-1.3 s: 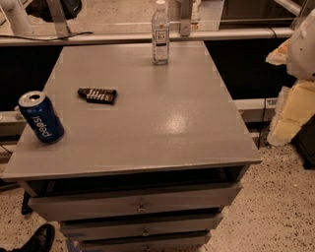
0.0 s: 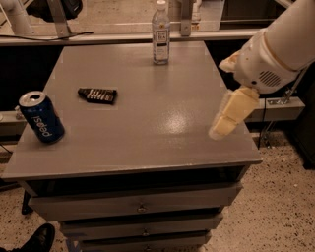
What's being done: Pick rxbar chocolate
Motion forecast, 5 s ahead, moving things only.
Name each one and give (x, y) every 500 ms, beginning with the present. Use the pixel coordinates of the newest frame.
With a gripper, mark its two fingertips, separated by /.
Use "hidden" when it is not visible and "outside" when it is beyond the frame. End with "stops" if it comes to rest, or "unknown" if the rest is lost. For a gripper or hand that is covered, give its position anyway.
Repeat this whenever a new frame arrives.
robot gripper: (214, 136)/(220, 66) (169, 130)/(181, 64) (129, 123)/(150, 61) (128, 121)/(148, 61) (124, 118)/(147, 61) (117, 116)/(142, 65) (110, 115)/(136, 70) (103, 114)/(130, 73) (101, 110)/(127, 71) (102, 102)/(119, 77) (107, 95)/(114, 83)

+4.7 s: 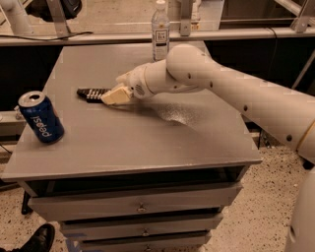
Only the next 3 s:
black rxbar chocolate bar: (97, 95) (95, 94) (95, 94) (103, 90) (118, 82) (136, 72) (154, 62)
robot gripper: (103, 99)/(117, 79) (109, 93)/(113, 85) (112, 91)/(113, 87) (117, 82)/(119, 78) (127, 69)/(129, 65) (139, 54)/(141, 50) (152, 39)/(154, 35)

